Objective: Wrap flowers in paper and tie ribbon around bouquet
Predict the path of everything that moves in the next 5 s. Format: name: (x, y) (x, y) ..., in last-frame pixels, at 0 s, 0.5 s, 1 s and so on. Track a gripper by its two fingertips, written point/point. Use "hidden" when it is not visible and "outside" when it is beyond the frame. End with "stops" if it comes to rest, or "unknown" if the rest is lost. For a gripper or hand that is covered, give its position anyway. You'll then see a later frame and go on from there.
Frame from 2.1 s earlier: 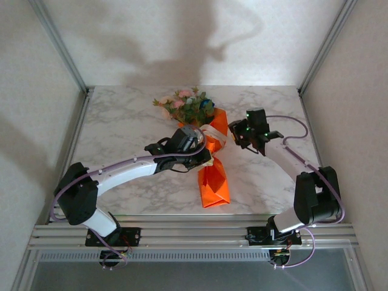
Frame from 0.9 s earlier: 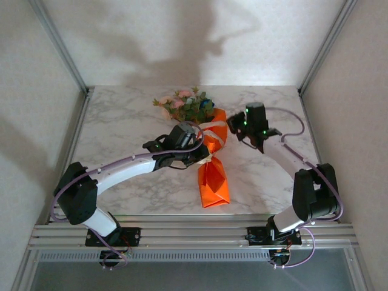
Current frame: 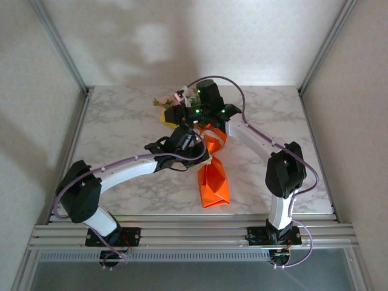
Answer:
cream ribbon: (207, 144) (206, 146) (204, 147) (202, 148) (200, 150) (200, 149) (200, 146) (200, 141) stops
robot's left gripper: (208, 155)/(208, 155) (208, 151)/(208, 151) (201, 137)/(201, 137) (201, 138)/(201, 138) (201, 137)/(201, 137) (202, 137)/(202, 137) (198, 128)/(198, 128) (195, 123)/(195, 123) (192, 121)/(192, 121) (190, 120)/(190, 120) (189, 119)/(189, 119)
robot's right gripper: (161, 122)/(165, 125) (199, 109)/(206, 114) (221, 130)/(226, 140) (216, 132)/(217, 140) (219, 136)/(219, 136) (224, 139)/(225, 144) (198, 151)/(203, 158) (161, 166)/(168, 173) (165, 164)/(169, 172) (162, 161)/(165, 168) (165, 166)/(165, 166)

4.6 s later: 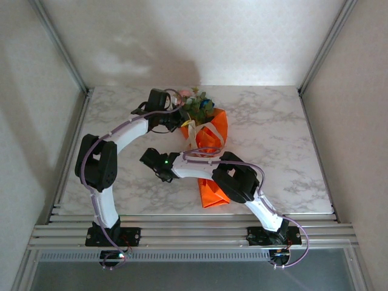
cream ribbon: (200, 139) (197, 142) (199, 145) (206, 149) (213, 152) stops
robot's left gripper: (190, 120)/(190, 120) (189, 119)/(189, 119) (190, 121)/(190, 121) (195, 124)/(195, 124) (199, 128)/(199, 128) (203, 141)/(203, 141) (203, 144)/(203, 144) (203, 146)/(203, 146) (204, 137)/(204, 137) stops
robot's right gripper: (163, 163)/(165, 167) (166, 165)/(166, 165) (188, 168)/(188, 168) (228, 167)/(228, 167) (241, 173)/(241, 173) (246, 174)/(246, 175) (234, 169)/(239, 171) (222, 155)/(227, 159) (221, 143)/(226, 146) (218, 137)/(222, 146) (215, 135)/(215, 141)

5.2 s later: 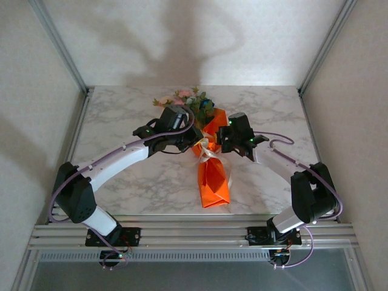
cream ribbon: (211, 153) (212, 155) (211, 157) (208, 160) (207, 161) (206, 162) (207, 161) (207, 162) (209, 163) (209, 162) (209, 158)
robot's left gripper: (203, 138)/(203, 138) (203, 138)/(203, 138) (201, 144)/(201, 144) (198, 150)/(198, 150) (195, 156)/(195, 156) (196, 156)/(196, 156) (196, 159)/(196, 159) (196, 159)/(196, 159) (196, 158)/(196, 158) stops
robot's right gripper: (215, 137)/(215, 137) (222, 142)/(222, 143) (217, 155)/(217, 156) (214, 170)/(214, 170) (213, 177)/(213, 178) (211, 174)/(212, 176) (215, 170)/(217, 177) (215, 160)/(217, 168) (212, 155)/(213, 159) (213, 153)/(214, 158) (213, 156)/(213, 156)

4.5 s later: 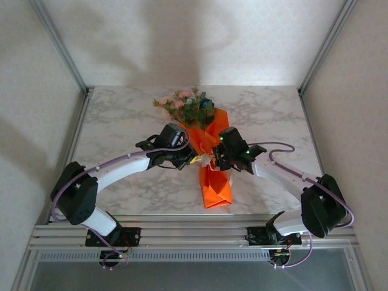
cream ribbon: (209, 162) (209, 158) (209, 153) (210, 150) (209, 153) (209, 156) (208, 155) (206, 152) stops
robot's left gripper: (197, 157)/(197, 157) (198, 156)/(198, 156) (189, 149)/(189, 149) (184, 144)/(184, 144) (175, 157)/(175, 157) (163, 151)/(163, 151) (158, 149)/(158, 149) (154, 145)/(154, 145) (150, 144)/(150, 144) (147, 144)/(147, 144) (146, 144)/(146, 144)
robot's right gripper: (213, 153)/(214, 159) (213, 156)/(213, 156) (225, 145)/(225, 145) (236, 141)/(236, 141) (244, 148)/(244, 149) (252, 147)/(252, 147) (255, 147)/(255, 147) (258, 147)/(258, 147) (263, 147)/(263, 148) (264, 150)/(264, 150) (264, 152)/(264, 152)

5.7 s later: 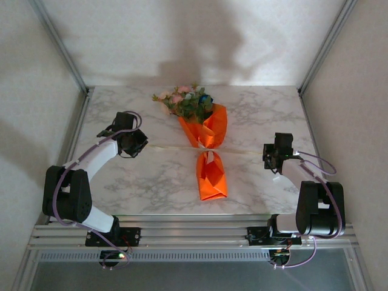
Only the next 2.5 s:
cream ribbon: (206, 151) (213, 152) (214, 152) (213, 152) stops
robot's left gripper: (144, 144)/(144, 144) (139, 145)/(139, 145) (130, 139)/(143, 122) (90, 157)/(111, 144) (93, 155)/(112, 145) (99, 157)/(119, 149)
robot's right gripper: (266, 153)/(266, 154) (270, 152)/(270, 155) (279, 118)/(286, 139) (276, 152)/(294, 165) (262, 148)/(281, 154) (256, 145)/(276, 148)

